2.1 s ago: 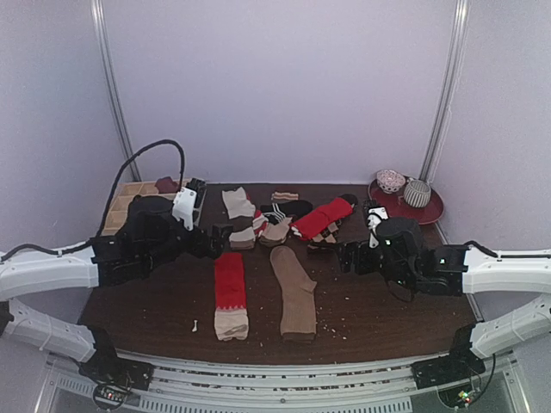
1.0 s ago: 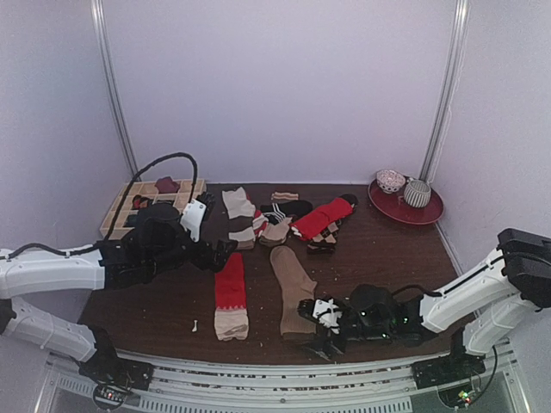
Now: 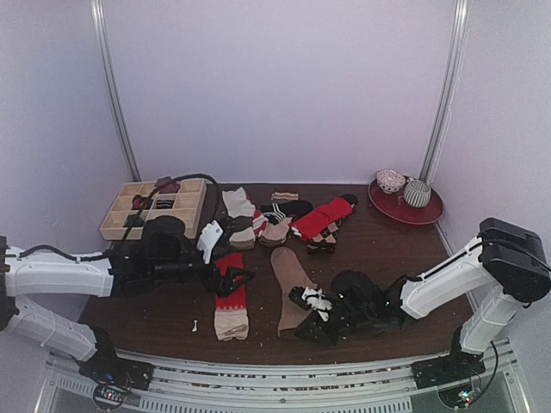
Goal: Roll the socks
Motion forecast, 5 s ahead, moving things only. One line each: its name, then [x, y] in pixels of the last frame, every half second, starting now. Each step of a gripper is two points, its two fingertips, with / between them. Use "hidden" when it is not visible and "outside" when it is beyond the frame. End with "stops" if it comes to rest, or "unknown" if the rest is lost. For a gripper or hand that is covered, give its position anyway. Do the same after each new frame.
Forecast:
left gripper: [252, 276]/[244, 270] [269, 309]/[261, 303] [285, 329]/[279, 322] [292, 324]/[288, 318] [294, 320]/[291, 317] [290, 321]/[288, 318] [290, 321]/[288, 318] [289, 322]/[287, 318] [287, 326]/[284, 321] [285, 331]/[282, 324] [285, 334]/[282, 326]
right gripper: [299, 337]/[294, 333] [300, 322]/[296, 318] [300, 322]/[297, 318] [300, 322]/[297, 318] [307, 318]/[302, 312] [325, 334]/[310, 324] [316, 346]/[306, 332] [312, 345]/[303, 332] [309, 340]/[301, 330] [306, 335]/[300, 329] [304, 332]/[300, 328]

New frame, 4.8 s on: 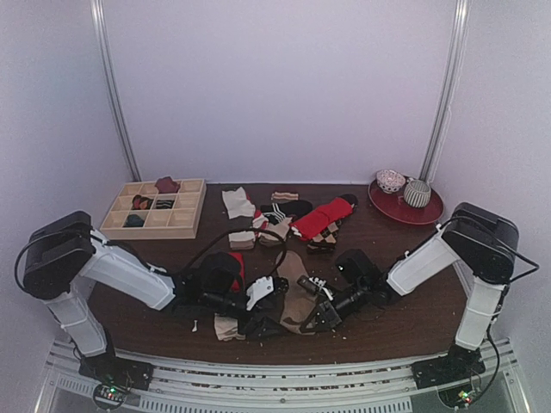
left gripper: [284, 333]/[281, 325] [287, 335]/[283, 328] [289, 336]/[285, 328] [294, 333]/[290, 327] [298, 331]/[295, 326] [298, 332]/[295, 329] [293, 334]/[290, 330] [284, 329]/[282, 324] [279, 323]/[277, 319] [285, 334]/[282, 329] [290, 341]/[287, 336]
right gripper: [304, 332]/[300, 328] [305, 333]/[301, 328] [306, 333]/[302, 329] [306, 333]/[303, 329] [313, 334]/[308, 328] [322, 342]/[312, 333] [316, 351]/[303, 341] [304, 343]/[295, 336] [295, 337]/[289, 332] [296, 339]/[292, 335] [298, 341]/[294, 336]

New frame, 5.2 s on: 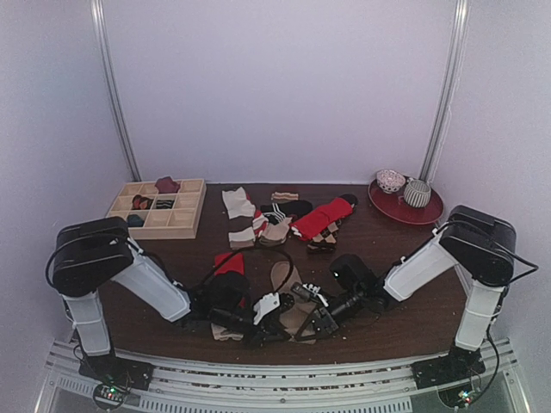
tan ribbed socks: [292, 303] [293, 302] [292, 301] [290, 301] [285, 296] [285, 303] [286, 304] [289, 302] [289, 301] [286, 302] [279, 302]
left gripper: [291, 338]/[288, 334] [293, 335]/[291, 332] [292, 334]/[289, 331] [288, 333]/[285, 330] [273, 316]/[272, 311] [277, 330]/[274, 325] [282, 332]/[278, 325] [290, 330]/[287, 326] [290, 330]/[287, 326] [287, 330]/[285, 327] [282, 330]/[280, 327]
right gripper: [298, 341]/[294, 336] [311, 340]/[305, 333] [317, 352]/[308, 341] [319, 356]/[306, 344] [299, 329]/[292, 323] [295, 336]/[290, 332] [296, 336]/[292, 332] [303, 326]/[298, 320] [317, 347]/[308, 336] [315, 355]/[304, 342] [310, 349]/[299, 337]

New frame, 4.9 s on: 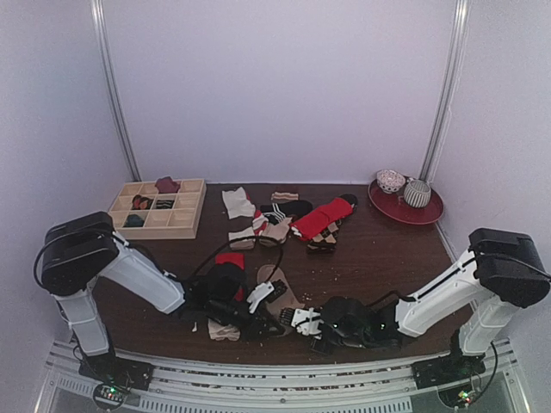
tan ribbed socks: [280, 302] [276, 302] [275, 310] [275, 311] [275, 311] [275, 310] [272, 309] [265, 302] [264, 302] [264, 302] [269, 305]
left gripper: [284, 332]/[282, 329] [266, 316]/[266, 311] [269, 338]/[266, 331] [276, 337]/[272, 329] [278, 335]/[274, 330] [275, 334]/[272, 330] [269, 333]/[267, 330] [263, 314]/[261, 310] [251, 326]/[257, 310] [260, 326]/[259, 315] [275, 324]/[271, 320]
right gripper: [313, 350]/[301, 337] [290, 336]/[284, 330] [289, 340]/[285, 335] [290, 341]/[286, 336] [302, 345]/[292, 339] [303, 354]/[293, 344] [298, 356]/[286, 344] [281, 331]/[274, 325] [275, 324]/[270, 321] [275, 325]/[270, 322] [291, 334]/[284, 329]

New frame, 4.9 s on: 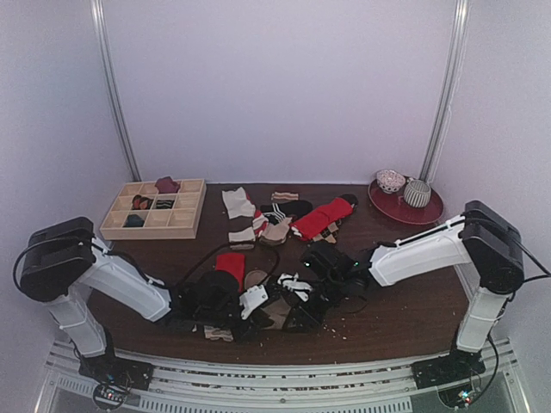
left gripper: [275, 324]/[270, 319] [275, 324]/[273, 321] [273, 329]/[271, 325] [266, 329]/[264, 325] [259, 331]/[256, 319] [270, 333]/[266, 323] [278, 329]/[274, 323] [275, 327]/[272, 323] [271, 326]/[268, 323] [263, 326]/[261, 322] [260, 313]/[258, 309]
right gripper: [288, 331]/[282, 327] [304, 347]/[291, 339] [301, 347]/[288, 336] [292, 339]/[282, 330] [278, 332]/[274, 328] [279, 335]/[275, 331] [296, 333]/[290, 328] [299, 338]/[291, 330] [298, 345]/[288, 333] stops

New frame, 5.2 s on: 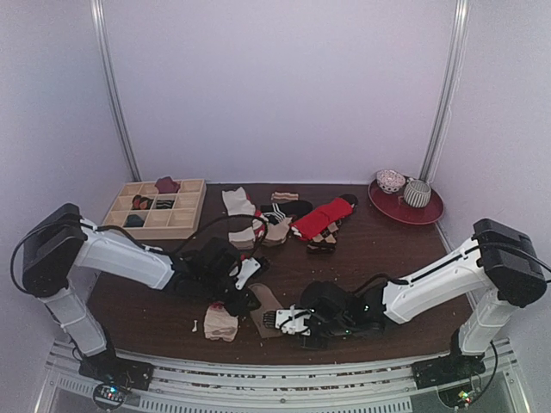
left gripper: [259, 307]/[257, 303] [275, 303]/[274, 299] [271, 303]/[270, 299] [261, 293]/[263, 288] [248, 303]/[250, 298] [255, 324]/[250, 315] [259, 337]/[252, 318] [256, 333]/[247, 313] [255, 332]/[245, 312] [257, 338]/[248, 319] [259, 337]/[250, 319]
right gripper: [301, 348]/[290, 335] [294, 352]/[282, 338] [282, 340]/[275, 334] [274, 337]/[270, 333] [272, 336]/[267, 333] stops

